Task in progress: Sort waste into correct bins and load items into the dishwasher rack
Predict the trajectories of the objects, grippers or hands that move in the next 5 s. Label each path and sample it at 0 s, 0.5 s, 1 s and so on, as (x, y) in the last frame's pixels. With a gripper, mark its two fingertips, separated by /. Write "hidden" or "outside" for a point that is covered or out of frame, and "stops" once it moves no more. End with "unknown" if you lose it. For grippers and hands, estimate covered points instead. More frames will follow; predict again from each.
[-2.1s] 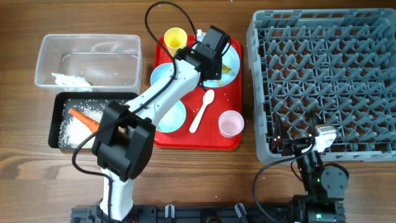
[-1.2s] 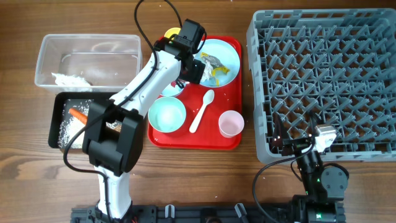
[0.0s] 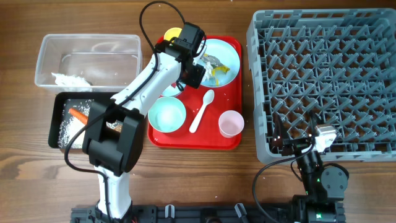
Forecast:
robot's left gripper: (180, 71)/(197, 79) (181, 75)/(194, 81) (183, 73)/(183, 73) (117, 42)/(117, 42) (80, 60)/(92, 51) (145, 32)/(163, 27) (203, 59)/(223, 61) (218, 68)/(235, 75) (214, 62)/(230, 70) (214, 60)/(230, 68) (209, 60)/(224, 66)

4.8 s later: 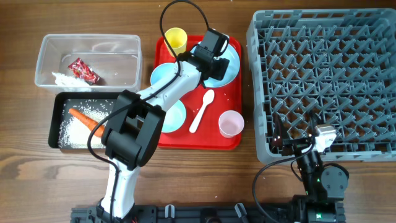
yellow and silver wrapper: hidden hidden hidden hidden (217, 63) (215, 65) (215, 65) (215, 65) (215, 65) hidden (117, 18)
robot's left gripper: (207, 59)/(223, 66) (210, 60)/(223, 66) (212, 60)/(222, 64) (212, 63)/(221, 67) (217, 64)/(217, 64) (193, 27)/(193, 27) (170, 35)/(176, 36) (220, 60)/(239, 67) (219, 66)/(230, 70) (222, 56)/(222, 56) (116, 21)/(116, 21)

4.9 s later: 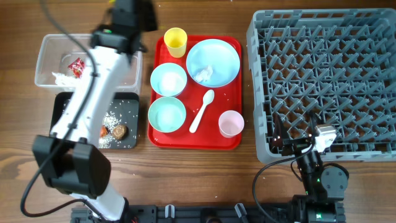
yellow and silver wrapper: (120, 7) (105, 62) (106, 59) (106, 58) stops
crumpled white tissue: (204, 74) (204, 74) (204, 74) hidden hidden hidden hidden hidden hidden hidden (123, 77)
robot's left gripper: (144, 9)/(144, 9) (91, 57)/(110, 46) (128, 39)/(153, 29) (200, 65)/(225, 66) (200, 72)/(219, 73) (206, 58)/(209, 58) (105, 43)/(109, 41) (86, 64)/(110, 49) (121, 56)/(144, 48) (179, 40)/(197, 40) (175, 31)/(189, 31)

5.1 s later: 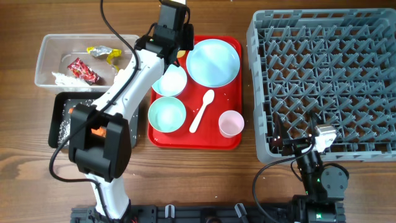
yellow cup: (176, 42) hidden hidden hidden hidden (152, 31) (157, 29) (161, 35) stops
robot's left gripper: (176, 31)/(188, 31) (181, 39)/(193, 40) (184, 39)/(189, 40) (183, 43)/(183, 43) (178, 28)/(178, 28) (144, 22)/(144, 22) (147, 23)/(147, 23) (153, 29)/(153, 29) stops
robot's right gripper: (278, 116)/(309, 111) (278, 116)/(309, 111) (278, 116)/(309, 111) (278, 116)/(309, 111) (278, 116)/(309, 111) (278, 116)/(309, 111) (265, 122)/(290, 113) (250, 98)/(262, 76) (264, 79)/(263, 33) (267, 51)/(264, 22) (310, 4)/(309, 3)

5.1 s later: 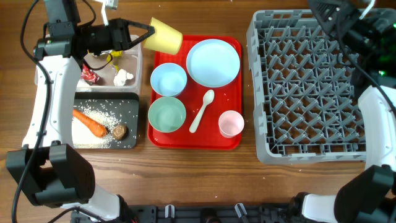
yellow cup: (163, 36) (162, 36) (201, 20) (208, 24) (205, 24) (202, 26) (201, 26) (201, 26) (206, 27) (248, 34) (290, 41)
robot's left gripper: (154, 30)/(154, 30) (153, 29)/(153, 29) (190, 11)/(190, 11) (197, 16)/(197, 16) (190, 14)/(190, 14) (190, 15)/(190, 15) (192, 15)/(192, 15) (192, 15)/(192, 15) (177, 10)/(177, 9) (159, 25)/(161, 23) (151, 24)/(157, 19)
robot's right gripper: (308, 1)/(312, 6) (278, 41)/(287, 44) (244, 56)/(246, 42) (220, 53)/(227, 33) (212, 46)/(217, 23) (208, 46)/(211, 25) (205, 43)/(209, 24) (203, 40)/(207, 28) (202, 41)/(206, 28) (237, 30)/(242, 29) (295, 45)/(317, 50)

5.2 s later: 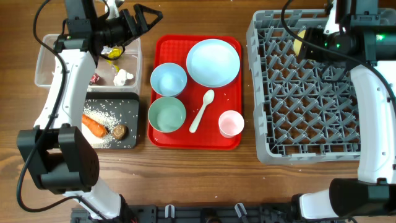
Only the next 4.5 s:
yellow cup: (307, 43) (291, 40) (281, 41) (272, 43) (269, 47) stops
pink cup: (231, 124) (231, 124) (231, 124) (231, 124) (231, 124) (231, 124) (231, 124) (231, 124) (229, 124) (208, 74)
robot's left gripper: (145, 27)/(161, 16) (144, 27)/(161, 16) (144, 27)/(161, 16) (144, 27)/(161, 16) (144, 27)/(161, 16) (144, 27)/(161, 16) (148, 44)/(166, 30) (207, 89)/(229, 89) (211, 120)/(227, 122) (200, 93)/(200, 93)
robot's right gripper: (303, 47)/(326, 52) (286, 36)/(307, 40) (265, 36)/(285, 36) (267, 40)/(286, 40) (261, 44)/(288, 43) (262, 34)/(277, 34) (256, 41)/(272, 41) (256, 41)/(272, 41) (256, 41)/(272, 41) (250, 41)/(271, 40)

